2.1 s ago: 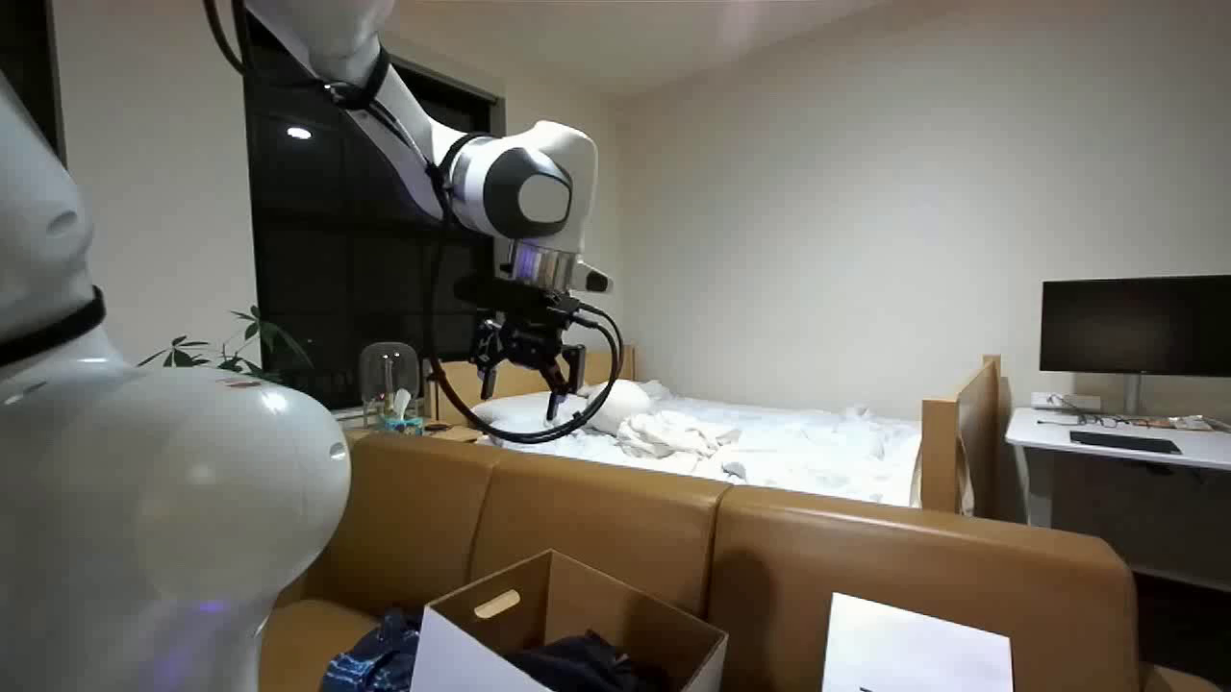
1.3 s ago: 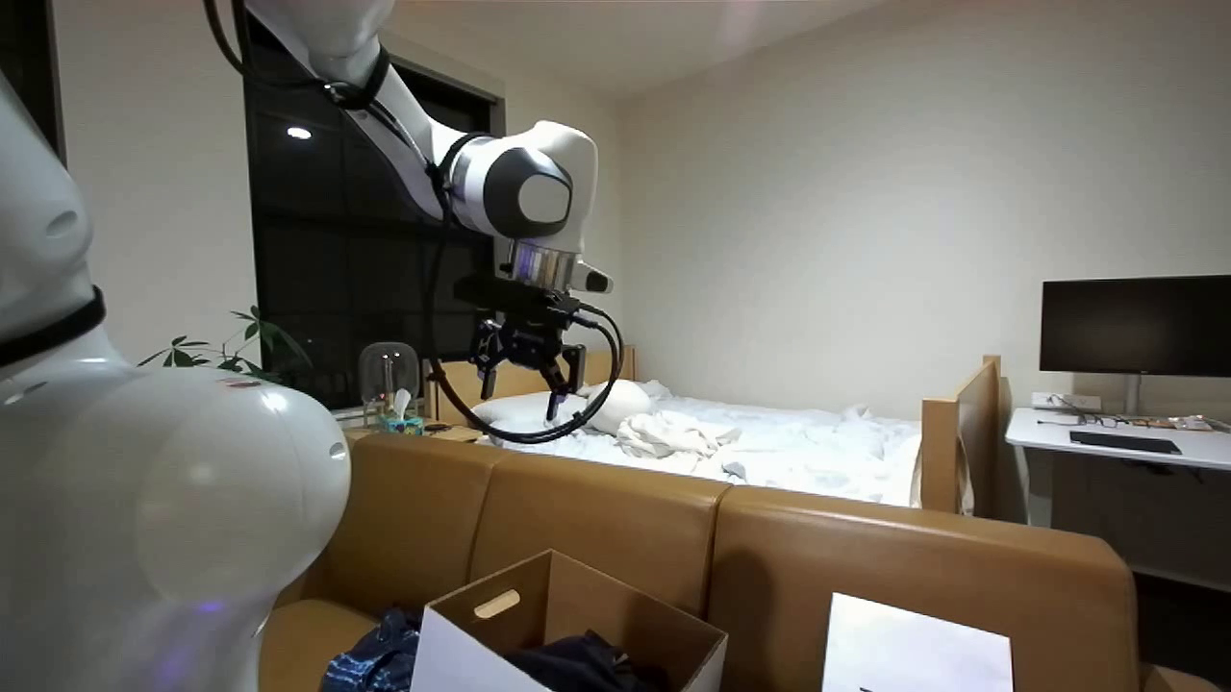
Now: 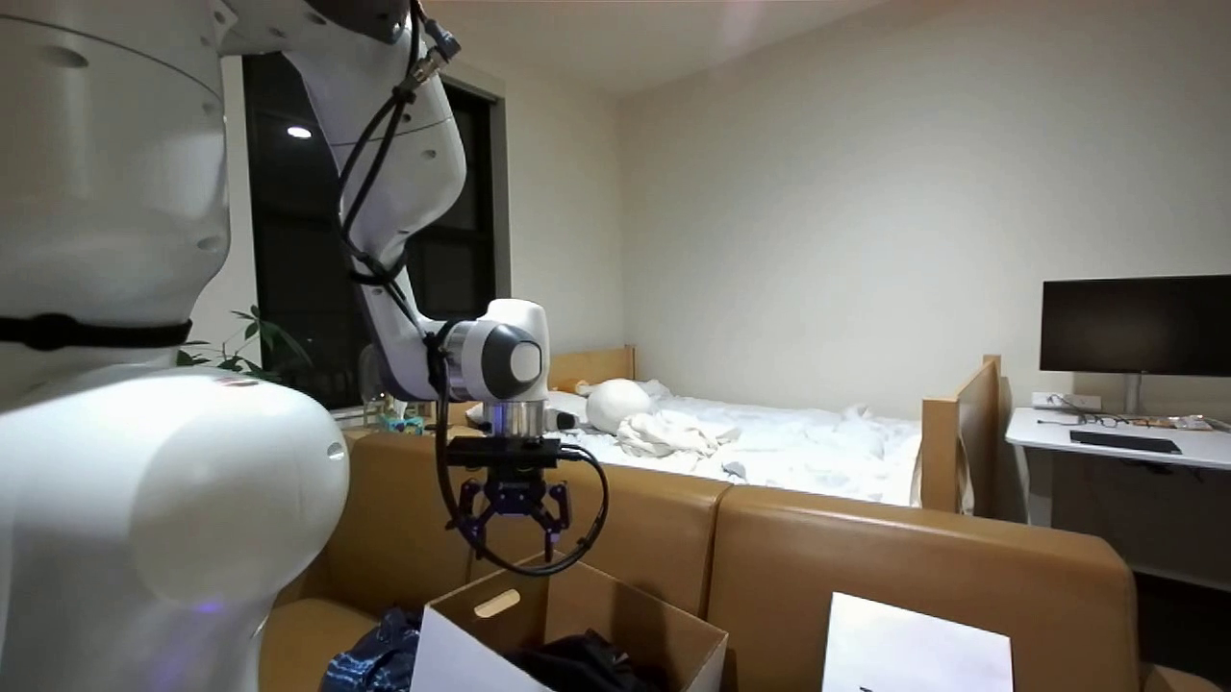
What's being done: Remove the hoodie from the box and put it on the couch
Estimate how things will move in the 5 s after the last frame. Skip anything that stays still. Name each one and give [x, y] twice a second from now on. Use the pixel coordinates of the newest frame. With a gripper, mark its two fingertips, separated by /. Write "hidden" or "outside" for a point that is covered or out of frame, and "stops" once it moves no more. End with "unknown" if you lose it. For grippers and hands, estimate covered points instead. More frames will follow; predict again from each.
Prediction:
gripper: [546, 559]/[484, 558] [550, 575]/[488, 573] [590, 599]/[539, 591] [590, 597]/[542, 587] [576, 629]/[528, 617] [578, 636]/[530, 635] [580, 649]/[530, 648] [605, 651]/[554, 666] [581, 684]/outside [583, 671]/[574, 673] [570, 664]/[569, 664]

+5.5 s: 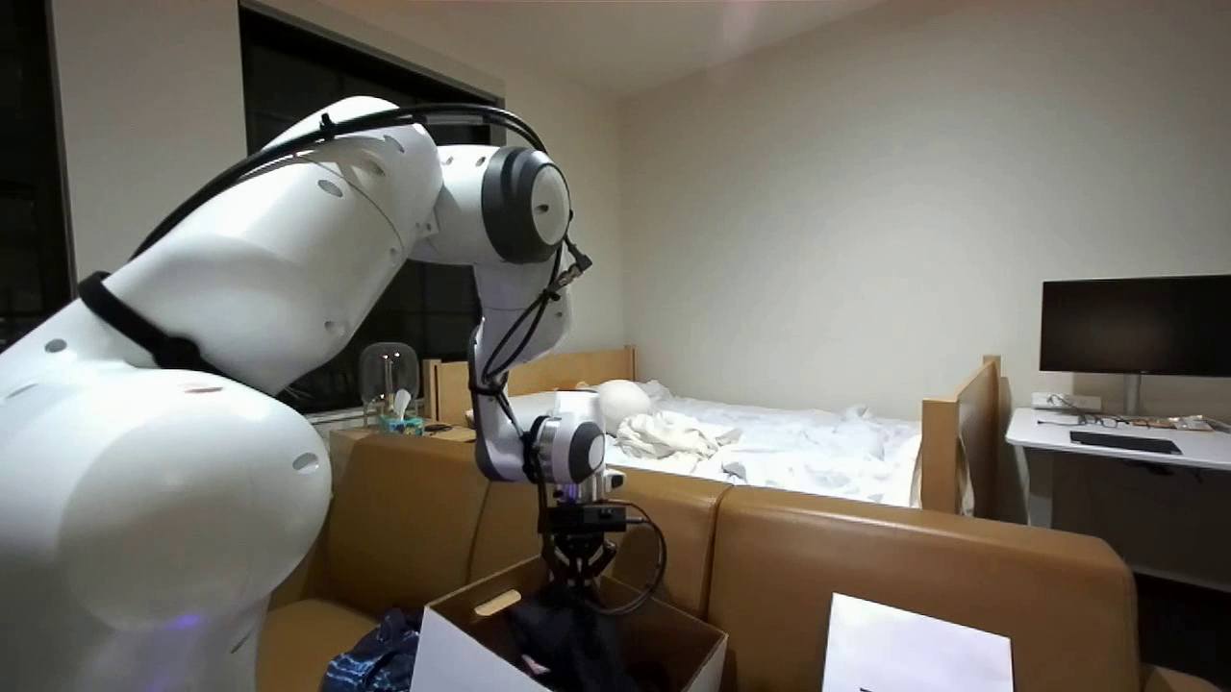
dark hoodie with white stripes: [581, 655] [598, 615] [615, 574] [637, 542] [647, 520] [711, 476] [746, 440] [750, 426] [804, 369] [841, 312] [875, 292]
gripper: [579, 600]/[578, 600] [612, 500]/[611, 500] [657, 397]/[656, 398] [686, 312]/[685, 313] [707, 278]/[706, 279] [755, 186]/[755, 187] [781, 148]/[780, 149] [798, 126]/[797, 128] [844, 17]/[843, 18] outside outside

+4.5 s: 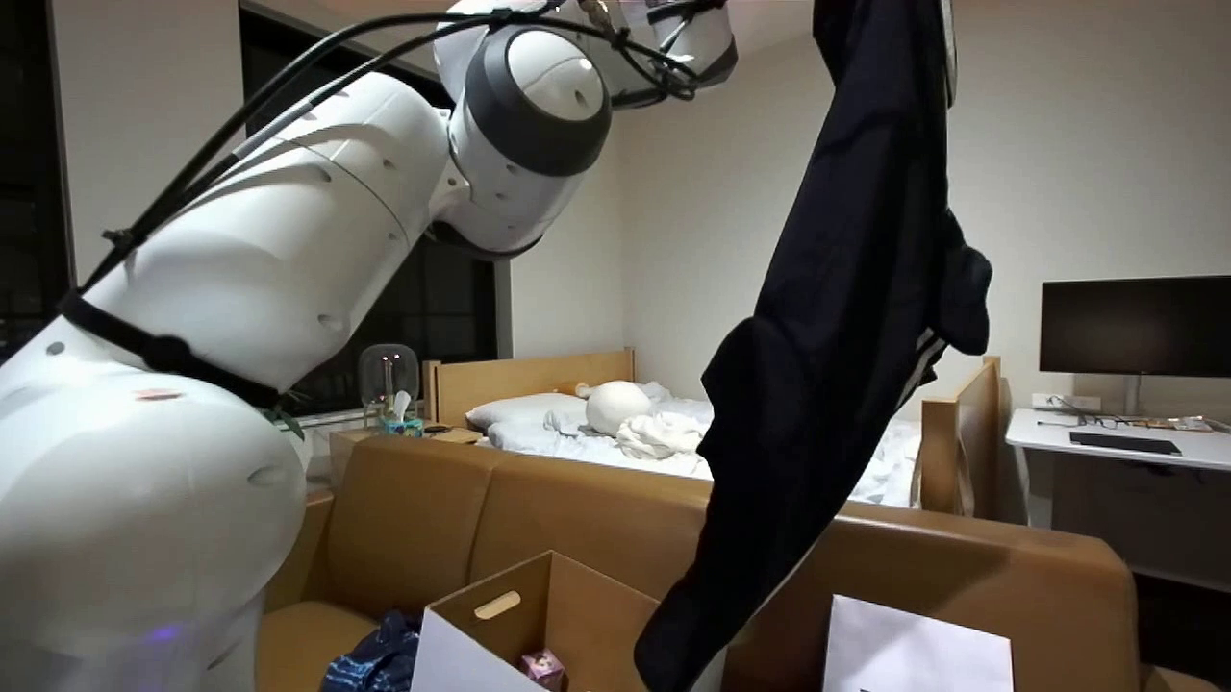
dark hoodie with white stripes: [839, 315] [872, 292] [909, 292] [981, 307] [1051, 365] [1058, 391] [1047, 405] [1035, 422] [1031, 447] [1035, 479] [1024, 498]
gripper: outside outside outside outside outside outside outside outside [1041, 25]/[1041, 27] [1033, 134]/[1033, 136] [1013, 146]/[1012, 148]

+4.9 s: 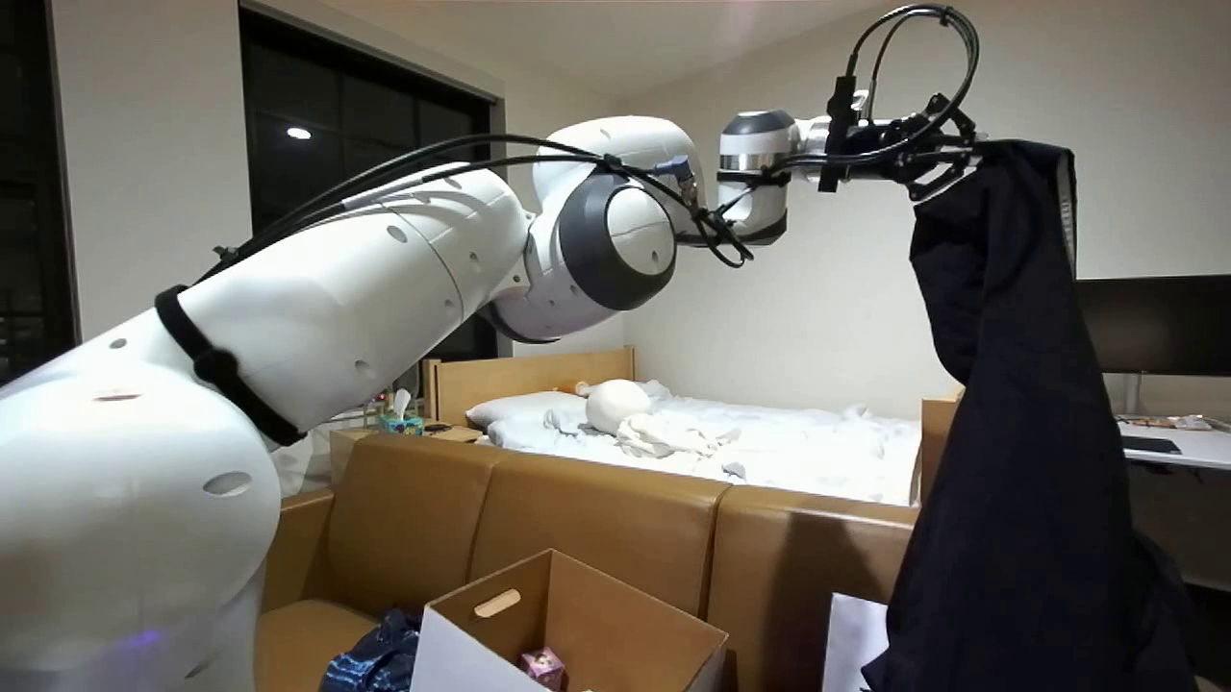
dark hoodie with white stripes: [1023, 488] [1027, 524] [997, 555] [986, 566] [965, 594] [939, 623] [927, 647] [922, 664] [929, 679] [930, 681] [944, 686]
gripper: [1012, 146]/[1012, 148] [1026, 218]/[1025, 220] [995, 329]/[993, 330] [972, 350]/[971, 352] [957, 422]/[956, 424] [928, 502]/[926, 503] [918, 547]/[917, 547] [908, 588]/[906, 589] [871, 636]/[868, 636] [871, 642]/[861, 640] [897, 643]/[839, 633]

